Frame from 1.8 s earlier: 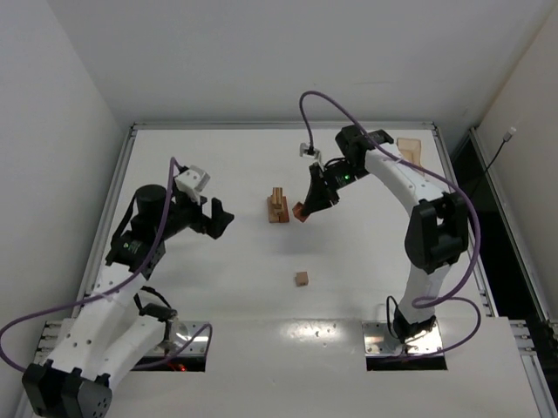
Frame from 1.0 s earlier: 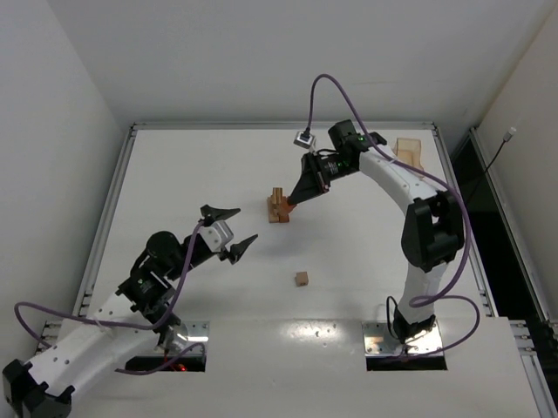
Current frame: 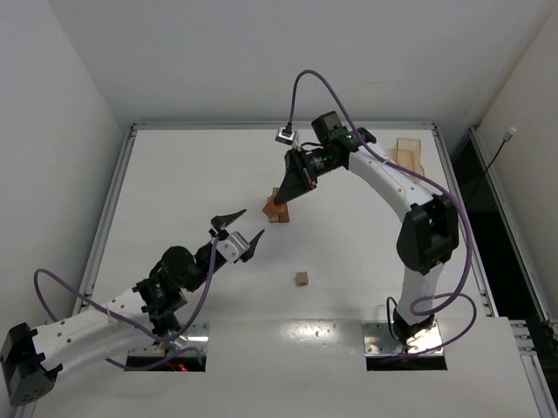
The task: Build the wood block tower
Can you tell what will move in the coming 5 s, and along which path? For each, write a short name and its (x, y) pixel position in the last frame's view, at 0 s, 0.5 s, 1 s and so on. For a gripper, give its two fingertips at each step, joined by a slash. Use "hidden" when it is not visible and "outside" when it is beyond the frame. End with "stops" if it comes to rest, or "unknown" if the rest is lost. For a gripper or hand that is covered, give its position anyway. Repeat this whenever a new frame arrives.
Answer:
reddish-brown wood block: (272, 207) (269, 211) (264, 216) (262, 217) (261, 218) (261, 217) (261, 211) (267, 203) (293, 186) (284, 161) (274, 176)
robot's left gripper: (252, 214)/(265, 230) (250, 219)/(263, 234) (250, 217)/(264, 232) (251, 217)/(265, 233) (254, 214)/(266, 228) (260, 218)/(265, 224) (261, 214)/(266, 220) (264, 210)/(270, 216) (291, 198)/(297, 203) (282, 174)/(288, 175) (272, 184)/(278, 184)
robot's right gripper: (276, 203)/(276, 204) (273, 206)/(273, 206) (267, 212)/(267, 212) (265, 213)/(265, 213) (264, 213)/(264, 213) (264, 213)/(264, 213) (267, 211)/(265, 214) (302, 168)/(302, 169) (338, 176)/(346, 169) (356, 183)/(366, 176) (364, 183)/(375, 177)

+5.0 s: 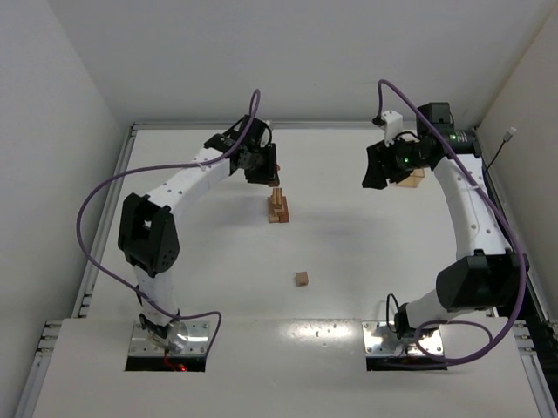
reddish-brown wood block: (274, 176) (272, 189) (275, 192) stops
robot's left gripper: (273, 183)/(279, 183) (271, 195)/(277, 195) (274, 199)/(280, 199) (274, 201)/(280, 201) (275, 199)/(282, 199) (276, 199)/(283, 199) (276, 199)/(285, 199) (270, 197)/(290, 198) (252, 147)/(280, 147) (184, 171)/(212, 164) (171, 171)/(199, 162)
robot's right gripper: (364, 183)/(375, 177) (363, 184)/(375, 178) (363, 185)/(375, 180) (364, 185)/(376, 179) (365, 183)/(377, 178) (365, 183)/(378, 178) (364, 183)/(377, 178) (364, 183)/(376, 178) (353, 193)/(362, 188) (332, 189)/(335, 188) (311, 188)/(312, 188)

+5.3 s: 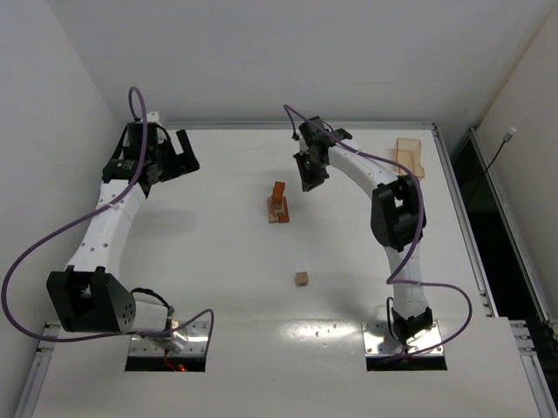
robot's left gripper: (171, 172)/(199, 163) (171, 173)/(199, 164) (171, 173)/(199, 164) (171, 173)/(199, 164) (172, 173)/(200, 164) (173, 179)/(202, 170) (181, 188)/(209, 182) stops
robot's right gripper: (304, 190)/(305, 189) (296, 189)/(299, 188) (287, 189)/(293, 187) (285, 190)/(293, 189) (284, 191)/(293, 189) (305, 198)/(314, 194) (317, 256)/(318, 238) (306, 290)/(298, 269) (301, 290)/(295, 271) (299, 280)/(298, 275) (293, 248)/(292, 242)

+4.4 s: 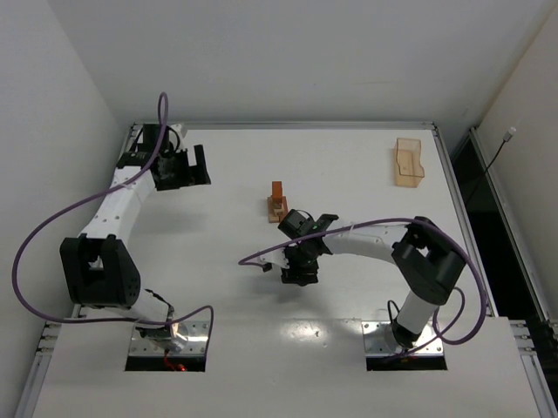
small tan wood cube: hidden hidden hidden (286, 190) (280, 184) (282, 181) (286, 177) (285, 179) (280, 186) stops
robot's right gripper: (300, 285)/(297, 272) (298, 265)/(297, 259) (283, 210)/(282, 204) (284, 191)/(284, 185) (278, 186)/(279, 181) (277, 183)/(281, 179) (280, 172)/(285, 170) (282, 177)/(287, 176) (276, 183)/(281, 182) stops

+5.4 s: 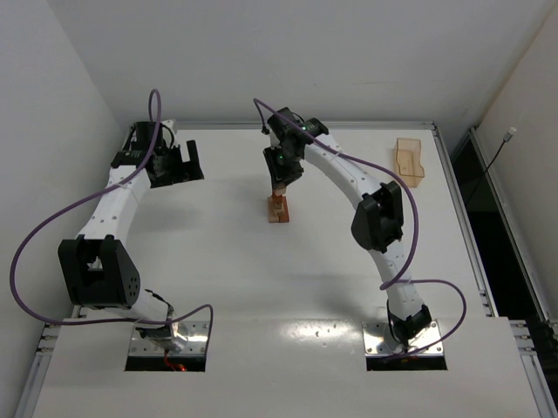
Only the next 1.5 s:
robot's left gripper: (176, 182)/(204, 176) (175, 182)/(203, 176) (179, 195)/(206, 190) (179, 211)/(207, 210)
robot's right gripper: (275, 187)/(280, 185) (267, 190)/(285, 185) (277, 182)/(300, 172) (363, 199)/(386, 189)

